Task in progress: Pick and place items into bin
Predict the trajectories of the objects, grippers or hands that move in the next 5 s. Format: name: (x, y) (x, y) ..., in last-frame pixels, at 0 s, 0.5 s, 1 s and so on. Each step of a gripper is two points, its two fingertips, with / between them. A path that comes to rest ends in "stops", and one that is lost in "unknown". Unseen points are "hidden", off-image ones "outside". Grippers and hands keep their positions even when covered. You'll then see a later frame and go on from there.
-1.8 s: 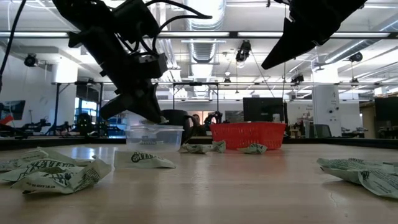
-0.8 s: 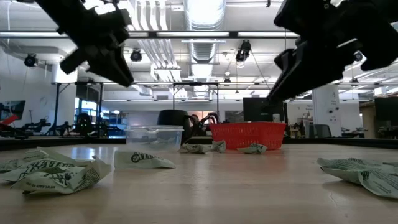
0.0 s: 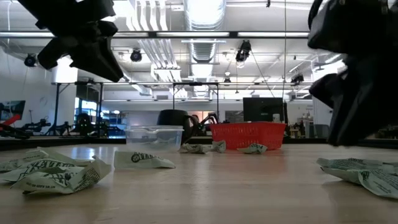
pale green printed packet: (354, 166) (354, 166) (354, 166) (353, 162) (340, 150) (299, 117) (256, 100) (252, 110) (251, 114) hidden hidden
robot's left gripper: (122, 76)/(119, 79) (123, 76)/(120, 79) (123, 75)/(120, 78) (123, 76)/(120, 79) (123, 75)/(120, 78) (122, 76)/(120, 79) (121, 82)/(118, 84) (120, 89)/(117, 92) (120, 89)/(117, 92) (112, 94)/(108, 96) (85, 101)/(74, 101)
robot's right gripper: (341, 149)/(333, 148) (331, 150)/(320, 149) (335, 160)/(318, 157) (338, 173)/(323, 168) (328, 162)/(327, 162) (277, 105)/(277, 104) (246, 101)/(246, 101) (244, 113)/(245, 113) (243, 116)/(244, 115) (246, 107)/(248, 103) (251, 75)/(252, 73)

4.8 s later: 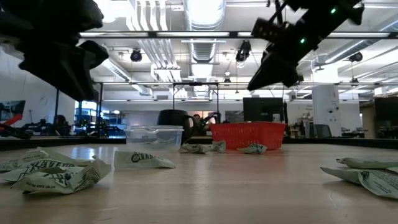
pale green printed packet: (65, 159) (65, 159) (65, 159) (65, 159) (65, 159) (68, 161) (84, 145) (113, 113) (136, 104) (148, 109) (153, 117)
robot's left gripper: (91, 99)/(84, 99) (86, 118)/(74, 119) (84, 139)/(72, 142) (77, 147)/(65, 150) (74, 155)/(62, 158) (72, 160)/(61, 164) (71, 158)/(70, 159) (118, 108)/(118, 108) (139, 104)/(139, 104) (149, 112)/(149, 112) (155, 115)/(155, 115)
robot's right gripper: (249, 89)/(250, 86) (253, 65)/(253, 63) (253, 65)/(254, 64) (255, 67)/(255, 66) (255, 67)/(255, 66) (255, 67)/(255, 66) (255, 67)/(255, 66) (256, 70)/(256, 70) (269, 91)/(269, 92) (275, 95)/(275, 95) (275, 95)/(275, 95)

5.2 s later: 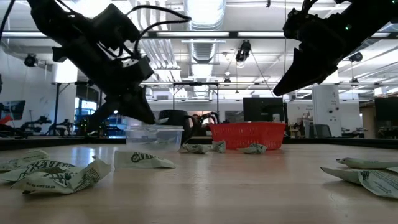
pale green printed packet: (155, 121) (156, 130) (156, 141) stops
robot's left gripper: (154, 122)/(154, 122) (156, 121)/(154, 124) (149, 106)/(147, 111) (136, 72)/(134, 75) (134, 73)/(132, 77) (135, 72)/(132, 76) (136, 70)/(133, 75) stops
robot's right gripper: (275, 94)/(275, 95) (275, 95)/(275, 95) (277, 94)/(275, 95) (324, 109)/(321, 111) (391, 141)/(384, 141) outside outside outside outside outside outside

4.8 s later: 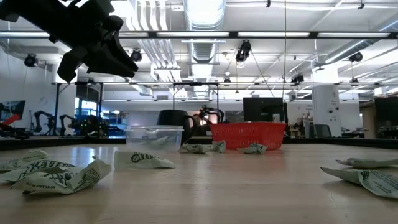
pale green printed packet: hidden hidden hidden (263, 96) (248, 90) (246, 115) hidden hidden hidden hidden hidden
robot's left gripper: (136, 69)/(134, 73) (136, 69)/(134, 73) (129, 80)/(126, 83) (121, 85)/(117, 88) (119, 87)/(115, 89) (118, 88)/(115, 91) (104, 97)/(97, 98) (48, 113)/(33, 112) (43, 133)/(24, 135) (41, 151)/(23, 155) (30, 155)/(10, 159)
robot's right gripper: outside (375, 102)/(374, 102) (298, 92)/(298, 92) (272, 98)/(272, 98) (249, 89)/(249, 89) (252, 108)/(252, 108) (242, 102)/(244, 99) (244, 97)/(244, 95) stops

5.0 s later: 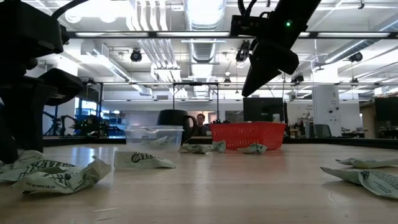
pale green printed packet: (21, 161) (49, 141) (78, 120) (105, 104) (125, 104) (144, 103) (155, 109) (159, 128) (160, 138) stops
robot's left gripper: (30, 155)/(10, 159) (20, 157)/(19, 158) (50, 139)/(50, 139) (113, 95)/(113, 95) (146, 88)/(146, 88) (150, 102)/(150, 102) (157, 103)/(157, 103) (160, 112)/(159, 114) (157, 107)/(155, 112) (136, 88)/(133, 92) (132, 84)/(129, 88)
robot's right gripper: (244, 95)/(244, 94) (244, 95)/(244, 94) (244, 96)/(244, 94) (244, 96)/(244, 95) (241, 88)/(241, 88) (234, 80)/(235, 80) (234, 80)/(235, 80) (235, 80)/(235, 81) (241, 84)/(241, 84) (291, 87)/(288, 88) (355, 123)/(349, 122)

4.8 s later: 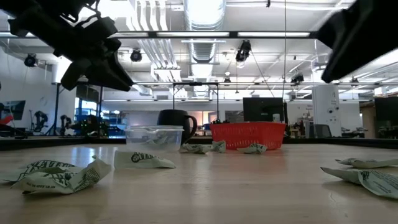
pale green printed packet: (368, 163) (368, 163) (368, 163) (368, 163) (368, 163) (369, 163) (366, 155) (335, 133) (293, 117) (275, 117) (259, 95)
robot's left gripper: (132, 84)/(129, 88) (132, 84)/(129, 88) (132, 85)/(129, 89) (131, 85)/(129, 89) (131, 85)/(129, 89) (131, 86)/(128, 90) (131, 86)/(129, 90) (129, 89)/(126, 93) (123, 86)/(120, 89) (118, 85)/(114, 87) (117, 86)/(113, 88)
robot's right gripper: (330, 81)/(325, 82) (355, 146)/(348, 143) (355, 150)/(340, 143) (363, 162)/(349, 154) (356, 165)/(345, 158) (361, 171)/(352, 166) (356, 164)/(355, 164) (303, 126)/(303, 126) (277, 120)/(277, 120) (267, 119)/(267, 119) (252, 91)/(252, 90)

